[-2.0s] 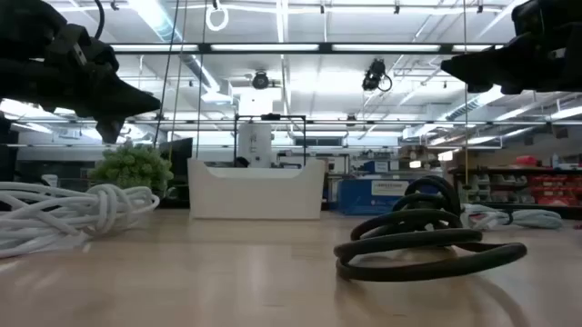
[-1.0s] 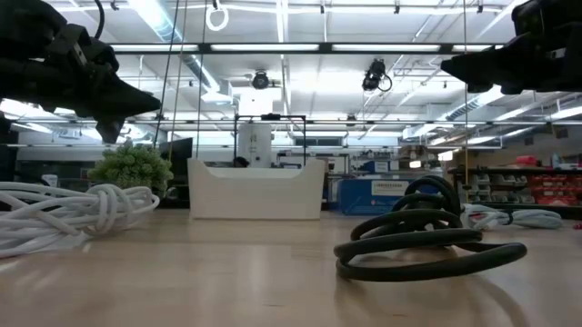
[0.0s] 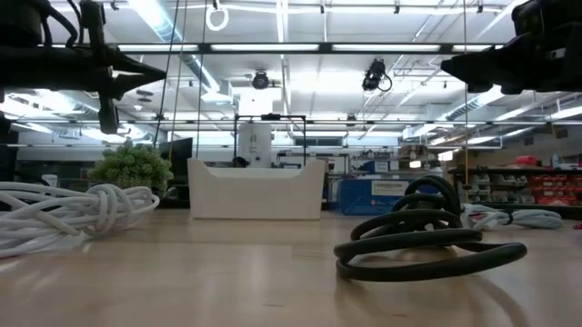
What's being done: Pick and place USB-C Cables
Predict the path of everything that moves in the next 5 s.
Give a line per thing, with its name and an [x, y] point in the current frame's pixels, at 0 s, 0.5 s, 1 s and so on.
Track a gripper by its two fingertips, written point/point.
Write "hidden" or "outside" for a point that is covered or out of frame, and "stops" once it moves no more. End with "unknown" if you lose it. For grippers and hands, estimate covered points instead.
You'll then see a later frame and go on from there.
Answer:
robot's left gripper: [167, 77]/[167, 75] [167, 94]/[167, 92] [173, 2]/[173, 0] outside outside outside outside outside outside outside [52, 33]/[71, 17]

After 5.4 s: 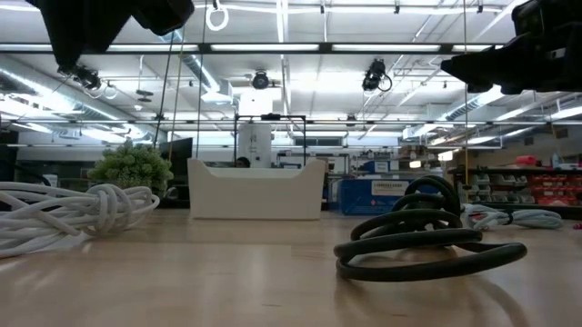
large white cable bundle: [73, 217] [73, 217] [74, 217] [76, 216] [77, 215] [81, 188] [101, 143] [178, 95] [242, 67] [249, 118] [256, 158]
robot's left gripper: [64, 67]/[95, 52] [72, 131]/[114, 123] [94, 195]/[146, 185] [91, 204]/[126, 201] [86, 226]/[127, 226] [91, 232]/[115, 231] [122, 146]/[144, 142] [240, 72]/[253, 61] [272, 65]/[278, 57] [274, 118]/[279, 115] [274, 177]/[279, 176]

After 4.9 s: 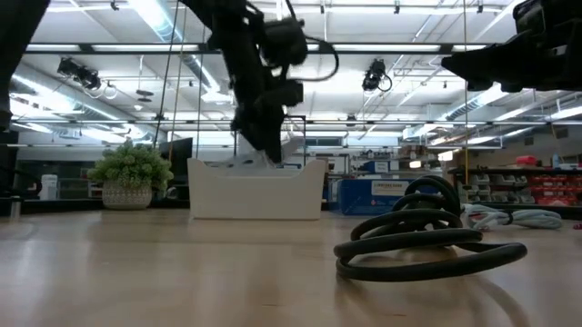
coiled black cable: [427, 232] [427, 232] [427, 232] [427, 232] [427, 232] [427, 232] [427, 232] [427, 232] [427, 232] [427, 232] [435, 216]
robot's left gripper: [274, 165]/[279, 164] [267, 212]/[272, 213] [265, 212]/[274, 214] [260, 174]/[276, 170] [280, 126]/[307, 116] [299, 92]/[339, 73] [338, 51]/[384, 22] [419, 14]/outside [401, 92]/[445, 59] [392, 187]/[482, 145] [382, 219]/[458, 197]

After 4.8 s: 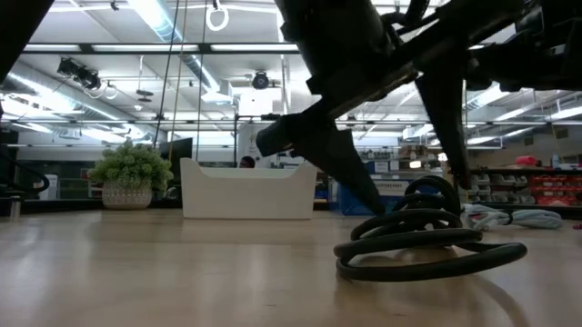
coiled black cable: [427, 232] [447, 192] [467, 152] [422, 92] [360, 27] [297, 12] [269, 47] [266, 92] [263, 138] [257, 146] [251, 162]
robot's left gripper: [386, 211]/[468, 183] [390, 231]/[443, 219] [420, 203]/[454, 191] outside outside [299, 18]/[304, 8] [282, 68]/[281, 65] [265, 134]/[263, 133] [282, 148]/[282, 147] [275, 153]/[274, 151] [271, 172]/[271, 171]

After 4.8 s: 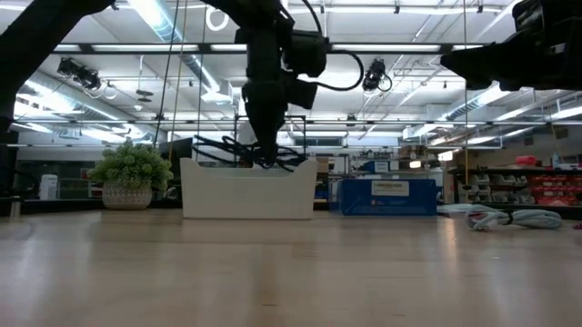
coiled black cable: [250, 153] [252, 175] [255, 183] [257, 183] stops
small white cable bundle with black tie: [512, 217] [512, 217] [512, 217] [512, 217] [512, 217] [512, 217] [512, 217] [512, 217] [510, 218] [503, 217] [507, 176]
robot's left gripper: [271, 160]/[270, 159] [273, 187]/[273, 187] [274, 202]/[273, 203] [283, 172]/[286, 171] [333, 116]/[344, 106] [399, 86]/[424, 68] [440, 130]/[478, 116] [485, 175]/[528, 167] [490, 209]/[528, 210] [508, 226]/[518, 226] [514, 182]/[524, 180]

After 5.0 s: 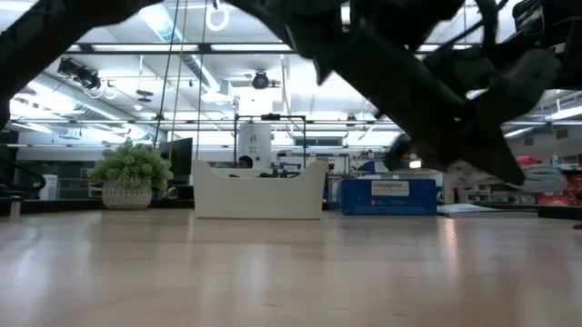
small white cable bundle with black tie: [507, 176] [448, 76] [323, 54] [294, 106] [277, 137] hidden hidden hidden hidden hidden hidden
robot's left gripper: [514, 182]/[524, 180] [452, 89]/[460, 85] [330, 65]/[333, 62] [281, 105]/[283, 104] [283, 160]/[286, 159] [288, 193]/[296, 193] [305, 162]/[317, 158] [364, 130]/[379, 120] [455, 122]/[481, 105] [566, 144]/outside [579, 175]/outside

